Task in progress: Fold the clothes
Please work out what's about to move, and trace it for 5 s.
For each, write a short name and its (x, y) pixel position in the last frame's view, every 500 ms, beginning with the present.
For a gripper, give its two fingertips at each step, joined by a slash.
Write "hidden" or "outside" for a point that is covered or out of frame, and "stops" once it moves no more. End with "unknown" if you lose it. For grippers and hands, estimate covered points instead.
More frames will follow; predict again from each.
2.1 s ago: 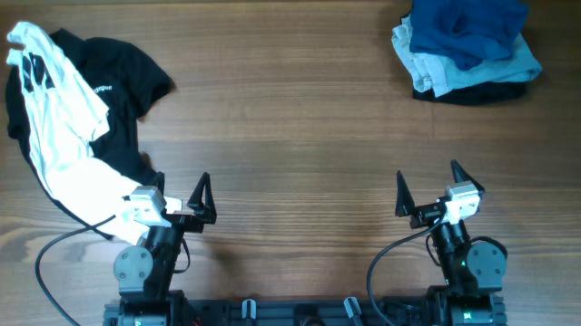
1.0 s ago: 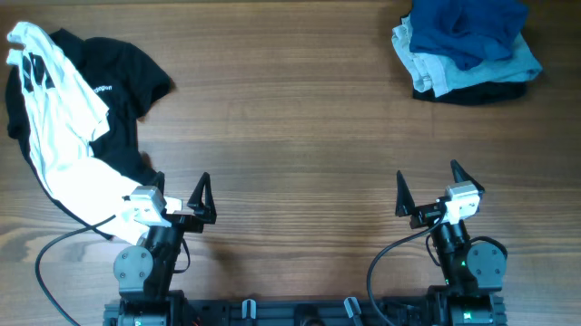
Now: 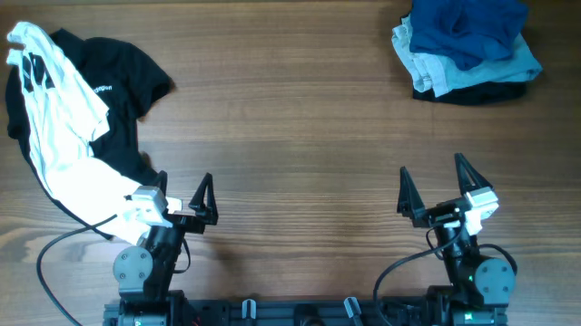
white t-shirt with black print: (80, 149) (80, 149) (80, 149) (80, 149) (80, 149) (80, 149) (80, 149) (82, 149) (204, 113) (259, 110) (281, 110)
robot's left gripper: (164, 172)/(206, 174) (144, 135)/(191, 128) (117, 79)/(165, 68) (75, 100)/(105, 84) (85, 112)/(110, 99) (94, 112)/(106, 106) (97, 110)/(97, 110) (64, 32)/(64, 32) outside outside outside
robot's right gripper: (403, 173)/(455, 158) (414, 115)/(471, 99) (389, 68)/(433, 64) (385, 76)/(419, 76) (385, 78)/(419, 79) (385, 78)/(419, 79) (385, 77)/(419, 78) (386, 74)/(418, 76) (419, 82)/(452, 86) (391, 89)/(421, 78) (320, 89)/(340, 67)

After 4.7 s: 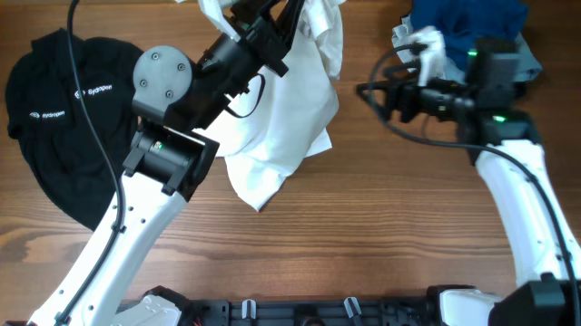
white t-shirt with black print: (281, 109) (281, 111) (280, 111) (304, 108) (361, 122) (380, 137) (373, 129) (381, 125) (380, 122) (377, 118) (328, 123)
robot's left gripper: outside (309, 11)/(309, 11) (298, 19)/(298, 19) outside outside (250, 68)/(250, 68) (355, 168)/(356, 168) (376, 186)/(389, 212) (365, 174)/(378, 204) (336, 161)/(336, 161) (205, 97)/(205, 97)
robot's right gripper: (352, 90)/(376, 71) (326, 75)/(340, 61) (345, 63)/(345, 63) (390, 30)/(390, 30) (466, 48)/(466, 48) (428, 10)/(428, 10) outside (481, 9)/(482, 9) (480, 12)/(480, 12) (479, 14)/(479, 15) (474, 71)/(474, 72)

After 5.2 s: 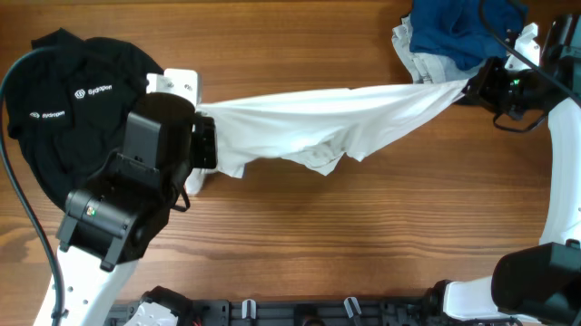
white t-shirt with black print: (309, 125) (313, 134) (313, 140) (313, 140) (313, 140) (313, 140) (313, 140) (313, 140) (310, 134) (296, 110) (281, 86)
robot's left gripper: (192, 113)/(192, 113) (219, 116)/(219, 116) (200, 94)/(238, 104) (247, 137)/(271, 147) (250, 157)/(275, 164) (236, 156)/(259, 160) (236, 156)/(259, 159) (246, 158)/(248, 159) (209, 63)/(210, 63) (50, 15)/(50, 15) outside
robot's right gripper: (465, 88)/(465, 88) (464, 86)/(465, 87) (430, 85)/(431, 86) (434, 84)/(434, 85) (434, 84)/(435, 84) (435, 83)/(435, 83) (435, 82)/(435, 82) (435, 82)/(435, 82) (433, 82)/(434, 82) (500, 16)/(500, 16) outside

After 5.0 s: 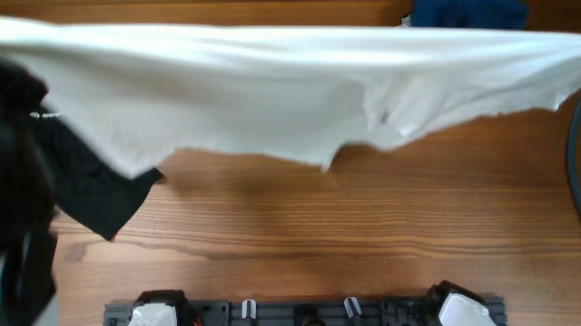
white t-shirt with black print: (281, 86) (286, 108) (292, 118) (277, 116) (277, 119) (275, 134) (273, 141) stops
robot's left gripper: outside outside (57, 31)/(57, 31) (113, 24)/(113, 24) (118, 35)/(118, 35) (106, 69)/(106, 69) (113, 90)/(113, 90) (102, 111)/(127, 102) (54, 87)/(95, 69) (88, 149)/(125, 127) (155, 197)/(187, 179)
robot's right gripper: outside outside (509, 10)/(510, 10) (418, 18)/(418, 18) (416, 28)/(417, 28) (423, 58)/(424, 58) (422, 84)/(422, 84) (408, 93)/(435, 102) (422, 70)/(457, 79) (419, 104)/(454, 115) (381, 151)/(415, 159)

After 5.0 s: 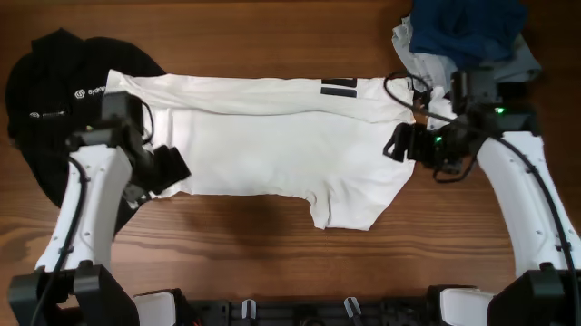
white t-shirt with black print: (273, 142) (273, 142) (273, 142) (273, 142) (274, 144) (275, 148) (275, 148) (275, 148) (275, 149) (270, 148) (264, 128)
robot's left gripper: (153, 195)/(185, 177) (152, 206)/(177, 187) (146, 210)/(164, 197) (142, 191)/(157, 179) (151, 199)/(151, 199) (130, 185)/(131, 185) (129, 178)/(129, 178) (129, 177)/(129, 177) (129, 179)/(129, 178) (125, 189)/(125, 189) (123, 162)/(123, 162)
robot's right gripper: (383, 151)/(418, 159) (376, 144)/(410, 151) (375, 139)/(410, 146) (374, 142)/(408, 149) (375, 142)/(409, 149) (376, 166)/(411, 174) (352, 207)/(382, 214) (333, 227)/(364, 232) (353, 222)/(354, 222) (381, 205)/(381, 205) (390, 132)/(390, 132)

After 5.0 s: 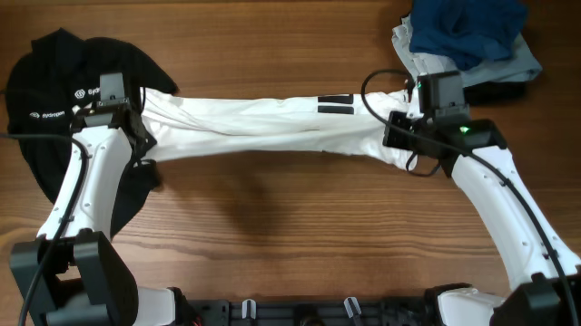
robot's left gripper: (122, 157)/(122, 157) (127, 117)/(127, 117) (136, 113)/(143, 106) (117, 121)/(153, 97) (95, 125)/(130, 105) (129, 126)/(156, 114) (144, 115)/(145, 114) (125, 94)/(125, 94) (109, 94)/(110, 94) (117, 121)/(117, 121) (85, 110)/(118, 85)
robot's right gripper: (391, 127)/(391, 127) (383, 113)/(383, 113) (383, 104)/(385, 105) (367, 101)/(409, 106) (370, 103)/(413, 108) (370, 104)/(413, 108) (370, 104)/(413, 108) (367, 110)/(409, 114) (376, 111)/(388, 112) (370, 114)/(382, 115) (365, 113)/(386, 115)

